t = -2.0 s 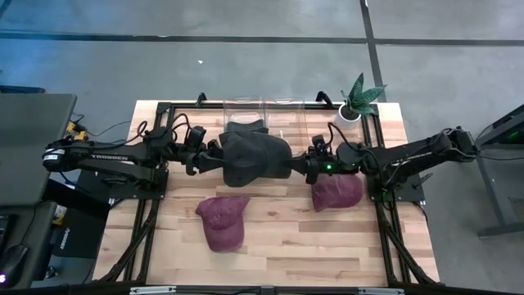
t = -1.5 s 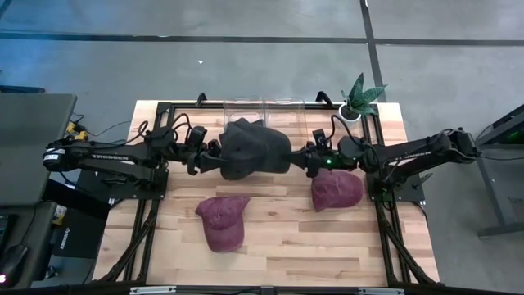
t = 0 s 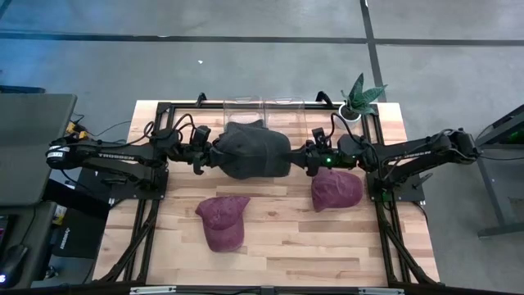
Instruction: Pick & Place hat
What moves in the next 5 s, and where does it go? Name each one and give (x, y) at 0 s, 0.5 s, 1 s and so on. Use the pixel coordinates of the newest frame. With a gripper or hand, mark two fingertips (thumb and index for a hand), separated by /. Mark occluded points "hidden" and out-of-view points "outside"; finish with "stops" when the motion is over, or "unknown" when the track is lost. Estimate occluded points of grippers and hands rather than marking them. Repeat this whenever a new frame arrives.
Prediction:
dark gray baseball cap: (251, 152) (246, 153) (240, 155) (240, 152) (237, 148) (240, 143) (239, 138) (241, 134) stops
robot's left gripper: (237, 157)/(237, 157) (236, 155)/(236, 155) (237, 151)/(237, 151) (241, 147)/(241, 147) (243, 146)/(243, 146) (247, 137)/(247, 137) (243, 127)/(243, 127) (242, 119)/(242, 119) (241, 103)/(241, 103) (245, 103)/(245, 103) (247, 107)/(247, 107)
robot's right gripper: (281, 155)/(281, 154) (286, 160)/(284, 154) (310, 147)/(310, 141) (313, 163)/(316, 157) (316, 172)/(319, 165) stops

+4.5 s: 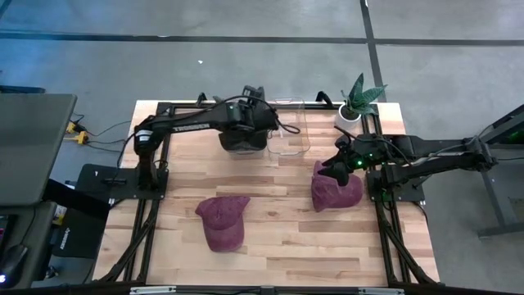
human hand: outside outside outside outside outside outside outside outside outside (254, 291)/(256, 283) (240, 290)/(236, 285)
robot's left gripper: (245, 103)/(245, 103) (247, 107)/(247, 107) (242, 103)/(242, 103) (247, 127)/(247, 127) (249, 142)/(249, 142) (249, 140)/(249, 145) (250, 135)/(252, 146) (254, 125)/(258, 137) (245, 119)/(257, 123) (234, 123)/(247, 123) (229, 131)/(241, 131)

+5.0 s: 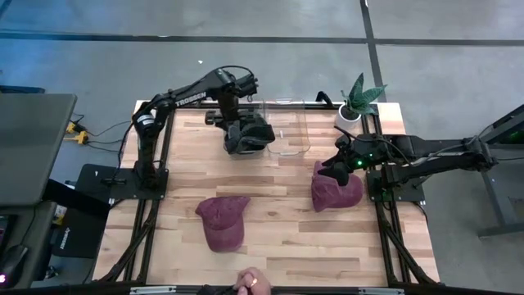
human hand: (240, 290)/(236, 285) (232, 292)/(228, 288) (224, 292)/(220, 289) (218, 292)/(214, 288) (216, 293)/(214, 288) (221, 293)/(218, 288) (224, 293)/(221, 289) (227, 292)/(223, 289) (226, 292)/(221, 289) (222, 293)/(218, 289) (217, 293)/(213, 288)
robot's left gripper: (229, 131)/(241, 131) (226, 142)/(240, 139) (227, 130)/(241, 127) (219, 137)/(234, 134) (223, 146)/(237, 142) (229, 146)/(243, 141) (229, 149)/(243, 144) (232, 150)/(245, 145) (234, 149)/(241, 147) (237, 147)/(237, 147) (231, 133)/(231, 133)

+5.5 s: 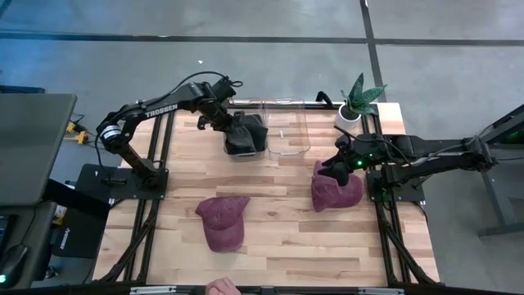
human hand: (211, 293)/(207, 288) (210, 293)/(207, 288) (209, 293)/(206, 288) (196, 293)/(192, 292) outside outside outside outside outside outside outside
robot's left gripper: (232, 132)/(232, 132) (230, 138)/(230, 138) (228, 138)/(239, 138) (225, 126)/(238, 128) (212, 120)/(222, 125) (192, 154)/(200, 160) (197, 189)/(203, 193) (218, 218)/(219, 220) (219, 224)/(219, 224) (211, 232)/(211, 232) (214, 233)/(215, 243)

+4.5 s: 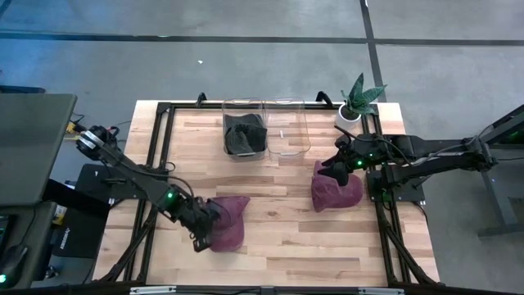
maroon baseball cap: (223, 222) (223, 222) (223, 222) (223, 222) (223, 222) (223, 222) (223, 222) (223, 222) (221, 215) (221, 212) (219, 208)
robot's left gripper: (211, 232)/(211, 232) (214, 233)/(215, 243) (225, 232)/(228, 247) (243, 229)/(247, 244) (250, 232)/(256, 245) (248, 241)/(254, 255) (247, 247)/(252, 260) (234, 239)/(241, 251) (230, 240)/(235, 251) (228, 235)/(233, 246) (218, 228)/(222, 239)

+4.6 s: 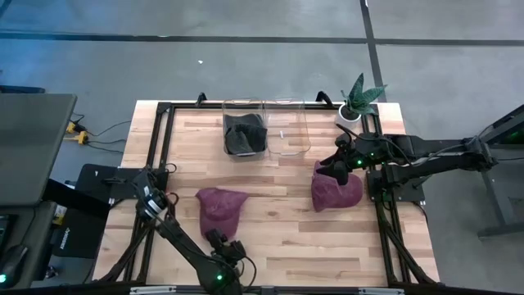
maroon baseball cap: (220, 212) (219, 207) (217, 201) (216, 199) (214, 198) stops
robot's left gripper: (226, 237)/(230, 248) (218, 227)/(223, 238) (212, 222)/(216, 231) (212, 223)/(214, 228) (223, 233)/(223, 233) (211, 238)/(212, 242) (204, 229)/(208, 246) (202, 227)/(206, 241) (200, 228)/(203, 242) (200, 219)/(203, 233) (199, 207)/(202, 220)

